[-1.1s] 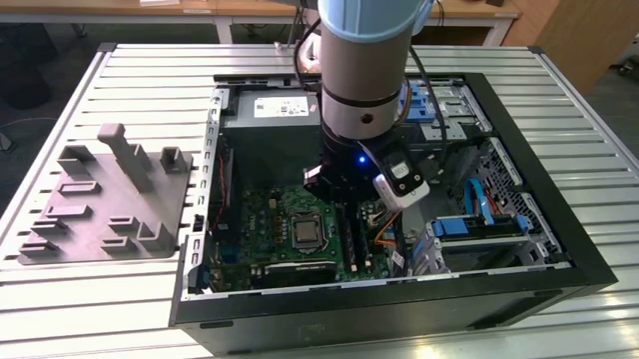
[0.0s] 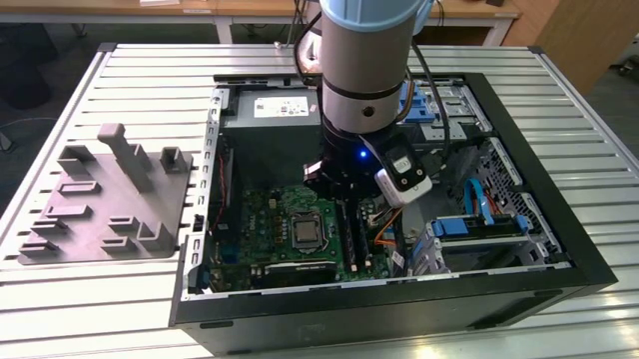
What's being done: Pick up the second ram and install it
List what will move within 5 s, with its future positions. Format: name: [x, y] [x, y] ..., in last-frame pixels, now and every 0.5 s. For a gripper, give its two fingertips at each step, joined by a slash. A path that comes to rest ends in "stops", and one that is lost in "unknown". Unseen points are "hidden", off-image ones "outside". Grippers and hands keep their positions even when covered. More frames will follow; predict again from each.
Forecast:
gripper: [358, 216]/[352, 217] [355, 216]/[355, 216] [355, 216]/[355, 216] [355, 216]/[355, 216] [356, 213]/[355, 213] [357, 206]/[357, 206] [357, 204]/[357, 204] [357, 204]/[357, 204] [358, 204]/[357, 204] [357, 202]/[357, 202] [357, 198]/[357, 198]

